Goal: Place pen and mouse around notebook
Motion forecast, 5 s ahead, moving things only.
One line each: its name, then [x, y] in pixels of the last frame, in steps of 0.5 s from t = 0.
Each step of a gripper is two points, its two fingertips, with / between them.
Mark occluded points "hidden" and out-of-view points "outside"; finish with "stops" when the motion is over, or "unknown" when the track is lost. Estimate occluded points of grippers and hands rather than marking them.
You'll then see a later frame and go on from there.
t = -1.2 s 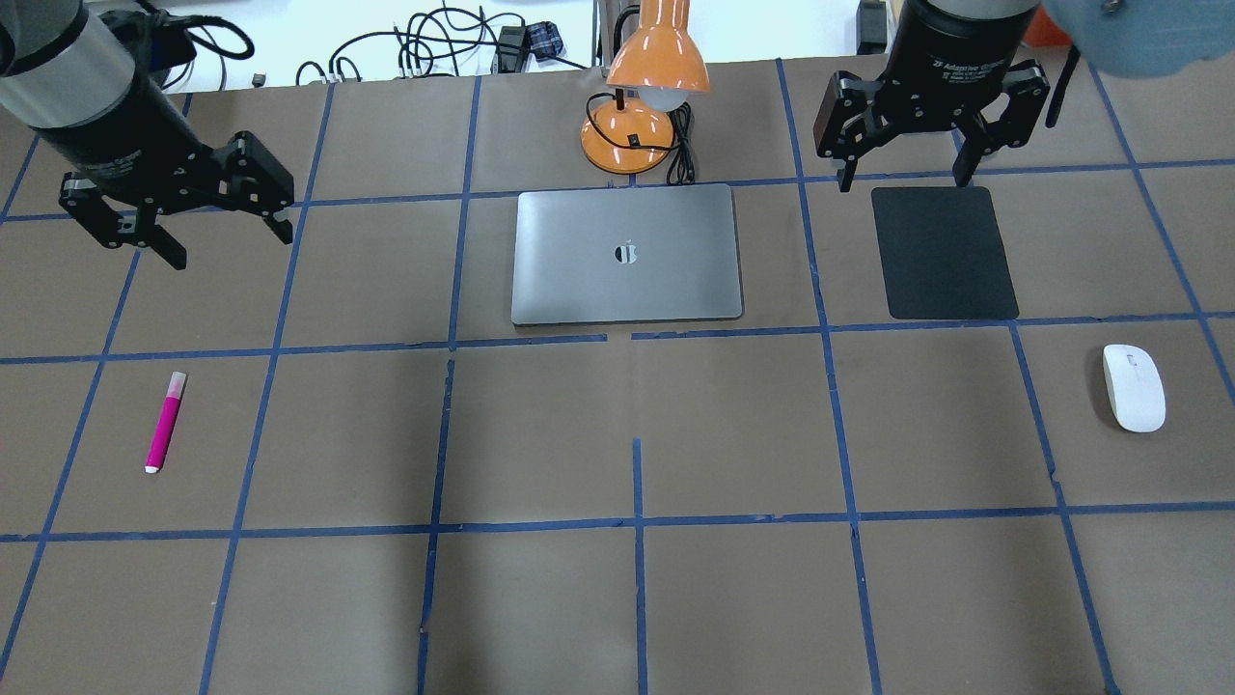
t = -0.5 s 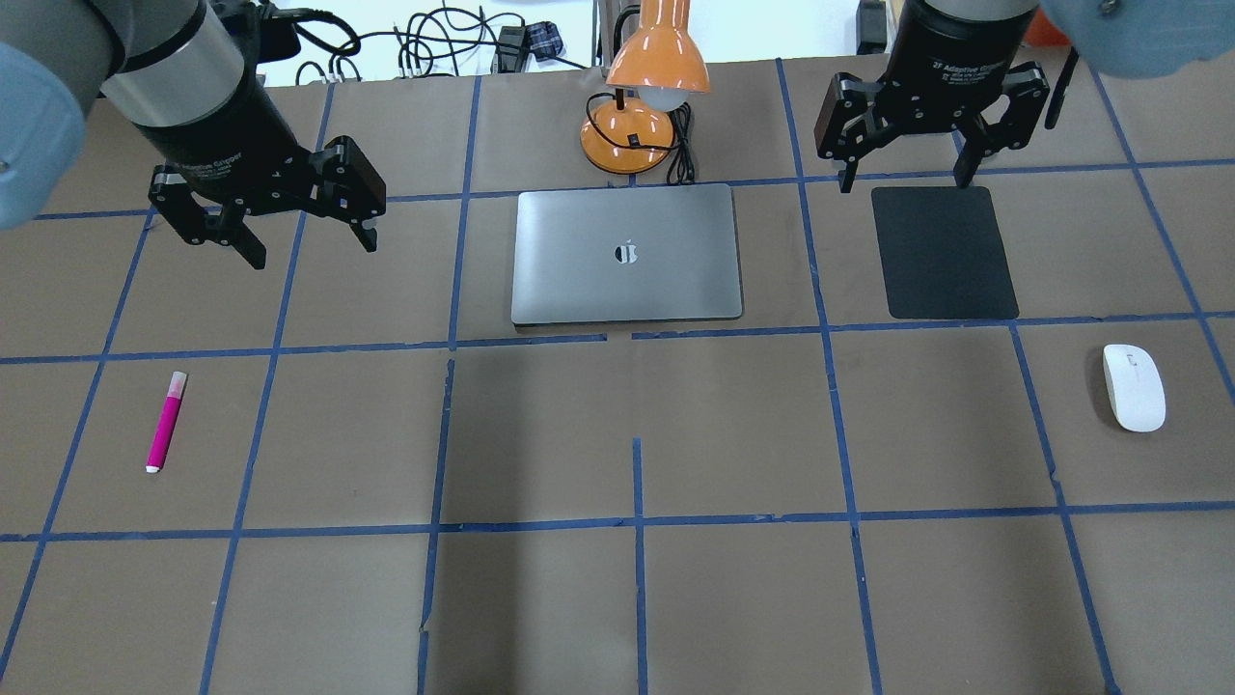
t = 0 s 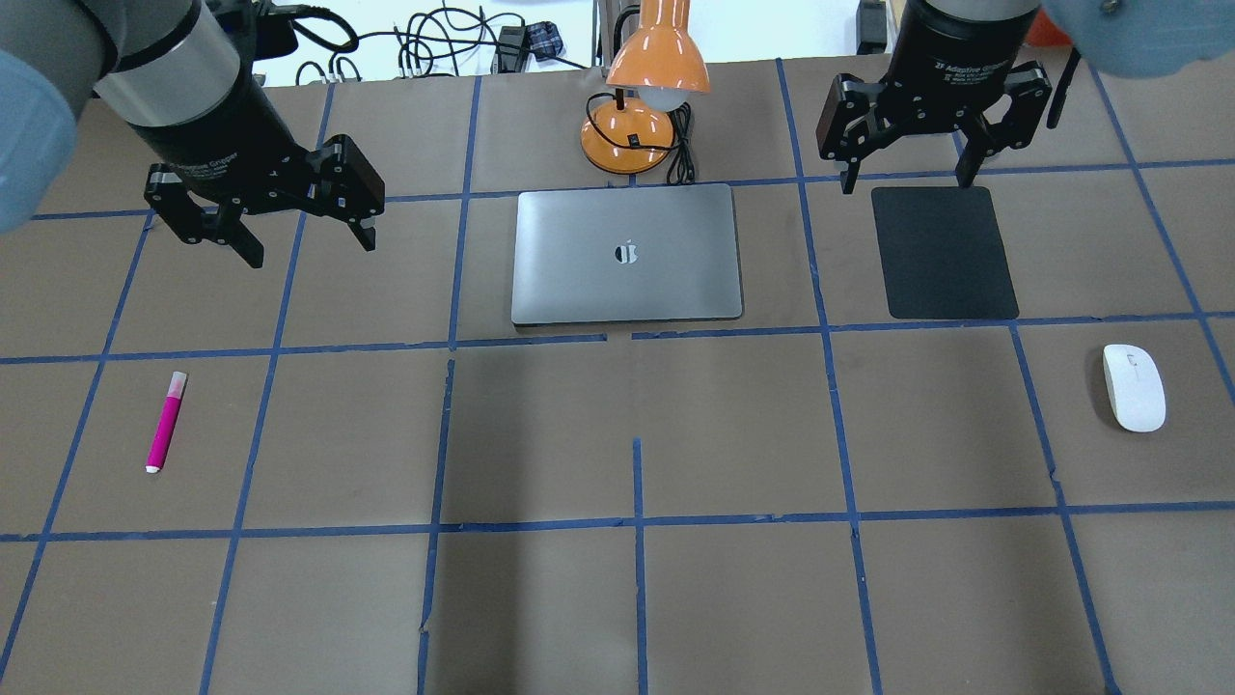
pink pen: [166, 423] [166, 423] [166, 423] [166, 423] [168, 423] [170, 423] [173, 423] [178, 425] [196, 417] [305, 397] [420, 375]
white computer mouse: [1133, 386] [1133, 386] [1133, 386] [1133, 386] [1133, 386] [1133, 386] [1133, 386] [1133, 383] [1133, 298] [1049, 266] [960, 236]
robot's left gripper: [266, 259]/[368, 243] [203, 270]/[306, 255] [154, 365]/[240, 358] [143, 422]/[214, 426] [142, 430]/[205, 436] [158, 431]/[199, 436] [168, 432]/[191, 434] [173, 434]/[185, 435] [188, 430]/[201, 429] [275, 403]/[288, 397] [414, 379]/[424, 370]
robot's right gripper: [849, 187]/[955, 183] [869, 189]/[971, 182] [1031, 238]/[1111, 228] [1079, 339]/[1155, 334] [1099, 371]/[1175, 369] [1097, 385]/[1172, 382] [1095, 392]/[1163, 388] [1108, 385]/[1157, 383] [1106, 302]/[1158, 298] [976, 215]/[1023, 209] [920, 230]/[963, 223]

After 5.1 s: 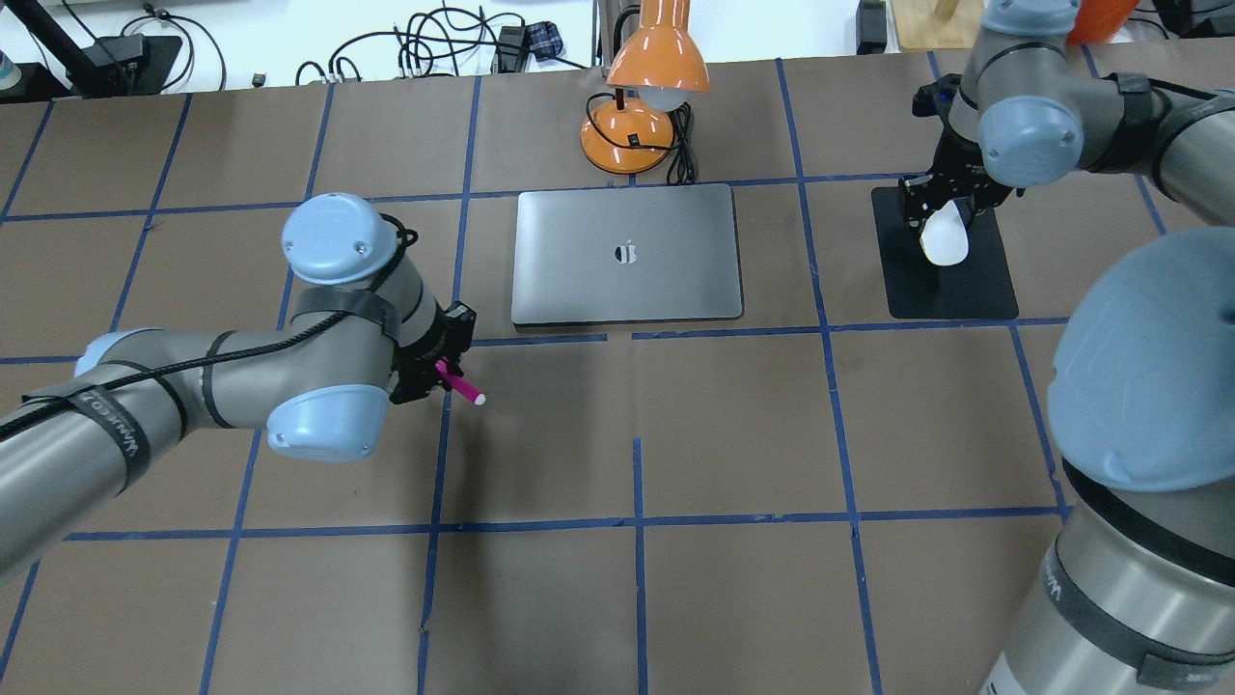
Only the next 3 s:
pink pen: [444, 371] [547, 386] [640, 403] [645, 417] stops
robot's left gripper: [445, 384]/[454, 374] [575, 400]/[579, 387] [650, 411]/[651, 399] [642, 430]/[653, 394] [576, 355]/[627, 296] [394, 309]/[483, 270] [270, 290]/[369, 273]
robot's right gripper: [918, 233]/[961, 227] [907, 237]/[967, 228] [920, 174]/[992, 163] [890, 119]/[975, 105] [856, 149]/[959, 138] [848, 181]/[950, 171] [846, 186]/[947, 179]

